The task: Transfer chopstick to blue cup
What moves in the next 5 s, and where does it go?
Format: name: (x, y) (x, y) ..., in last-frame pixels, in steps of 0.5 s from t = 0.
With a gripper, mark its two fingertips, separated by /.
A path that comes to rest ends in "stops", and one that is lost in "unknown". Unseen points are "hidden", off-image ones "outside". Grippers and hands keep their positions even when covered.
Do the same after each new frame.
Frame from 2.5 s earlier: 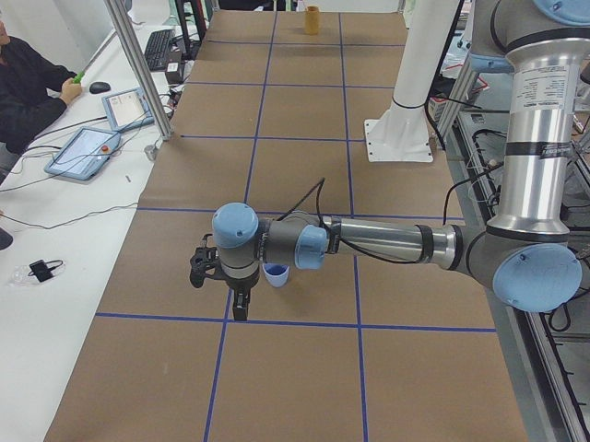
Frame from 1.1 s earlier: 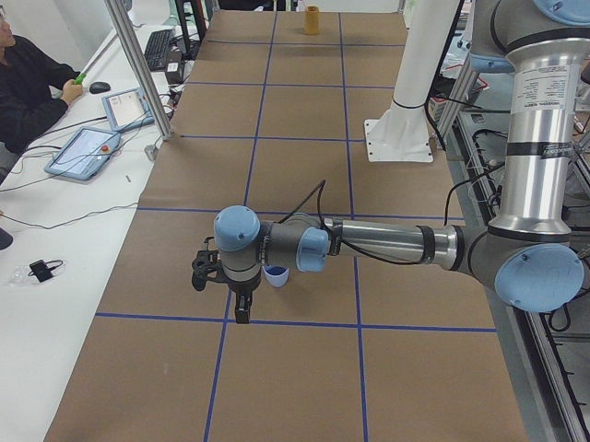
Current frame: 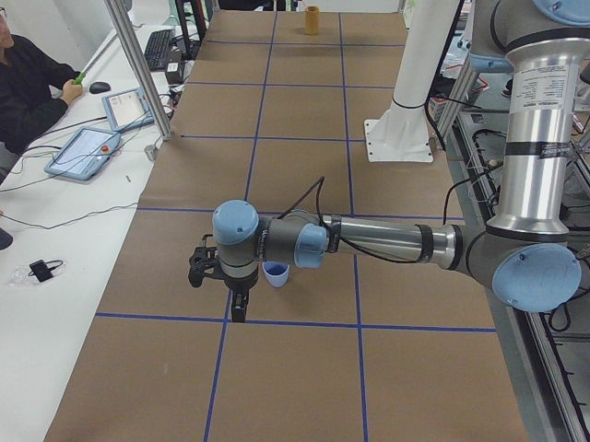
blue cup: (276, 270) (276, 270) (276, 270) (276, 270) (275, 265) (275, 261) (275, 256) (268, 206) (260, 150) (257, 116) (262, 122)
robot's left gripper: (241, 317)/(246, 284) (237, 299)/(243, 268) (251, 275)/(256, 247) (263, 286)/(267, 258) (269, 287)/(273, 260) (271, 290)/(275, 265) (272, 271)/(273, 269) (253, 217)/(253, 216) (254, 146)/(253, 146) (261, 120)/(260, 119) (265, 127)/(265, 126)

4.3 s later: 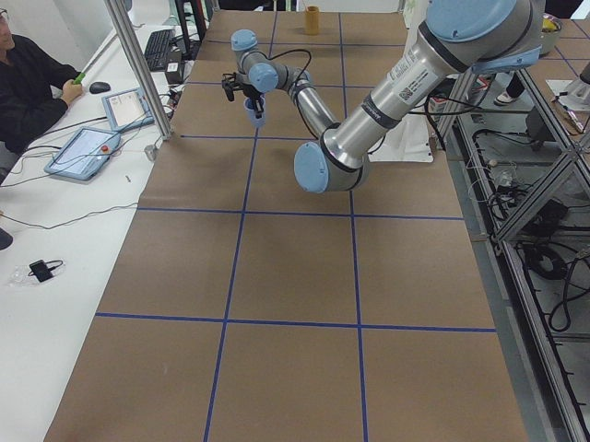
blue cup: (255, 113) (260, 120) (264, 124) (265, 127) stops
robot's left gripper: (259, 120)/(259, 119) (264, 126)/(264, 125) (267, 130)/(267, 130) (269, 134)/(269, 133) (271, 134)/(268, 125) (254, 140)/(252, 123) (246, 147)/(246, 129) stops
robot's right gripper: (297, 6)/(301, 1) (297, 6)/(301, 0) (296, 6)/(300, 0) (296, 6)/(300, 0) (296, 6)/(300, 1) (298, 6)/(300, 0) (303, 1)/outside outside outside outside outside

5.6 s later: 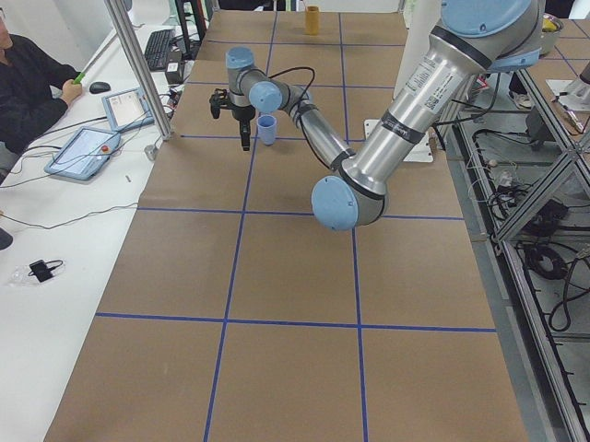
robot's left gripper: (246, 151)/(246, 133) (248, 152)/(247, 134) (248, 152)/(248, 134) (248, 153)/(248, 135) (248, 153)/(248, 135) (248, 153)/(248, 135) (248, 153)/(248, 136) (249, 156)/(249, 139) (248, 156)/(248, 138) (218, 178)/(222, 159) (197, 226)/(206, 204)
robot's right gripper: (304, 1)/outside (304, 1)/outside (304, 1)/outside (304, 0)/outside outside outside outside outside outside outside outside

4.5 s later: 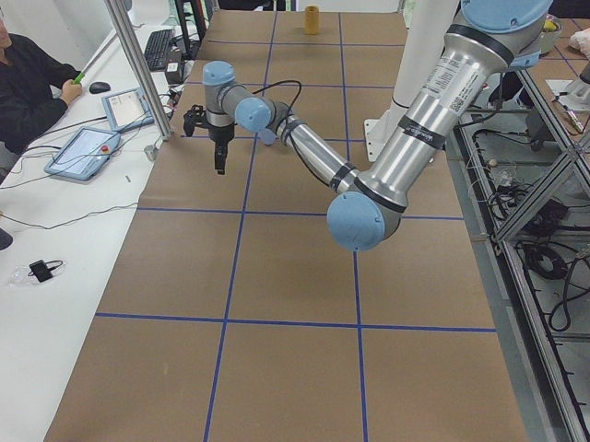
pink chopstick: hidden hidden hidden (263, 82) (262, 91) (261, 101) (262, 110) (263, 117) (260, 118) stops
robot's left gripper: (221, 175)/(224, 156) (198, 222)/(206, 200) (194, 262)/(210, 237) (196, 269)/(212, 243) (198, 275)/(213, 248) (198, 276)/(214, 250) (199, 278)/(214, 251) (199, 278)/(214, 251) (198, 278)/(213, 252) (197, 278)/(212, 252) (193, 277)/(210, 252)
robot's right gripper: outside outside (239, 20)/(239, 19) (252, 60)/(252, 59) (253, 76)/(253, 75) (252, 83)/(253, 82) (252, 95)/(252, 94) (257, 101)/(257, 100) (255, 100)/(254, 94) (240, 76)/(242, 67) (246, 32)/(247, 25)

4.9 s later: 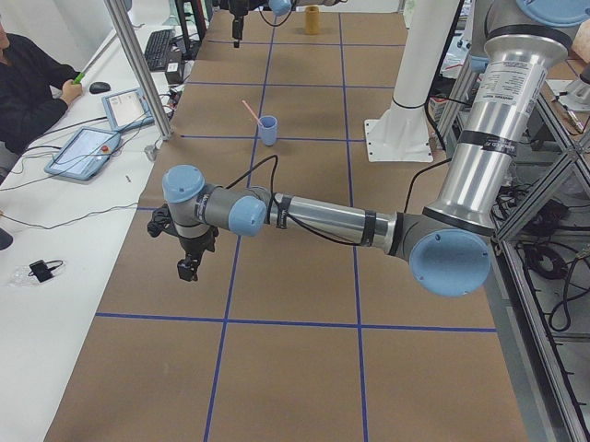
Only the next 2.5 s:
robot's left gripper: (194, 278)/(210, 252) (195, 280)/(212, 254) (204, 289)/(220, 262) (219, 308)/(231, 279) (231, 326)/(240, 293) (231, 327)/(240, 293)
robot's right gripper: (241, 42)/(243, 34) (264, 9)/(263, 0) outside (293, 3)/outside stops

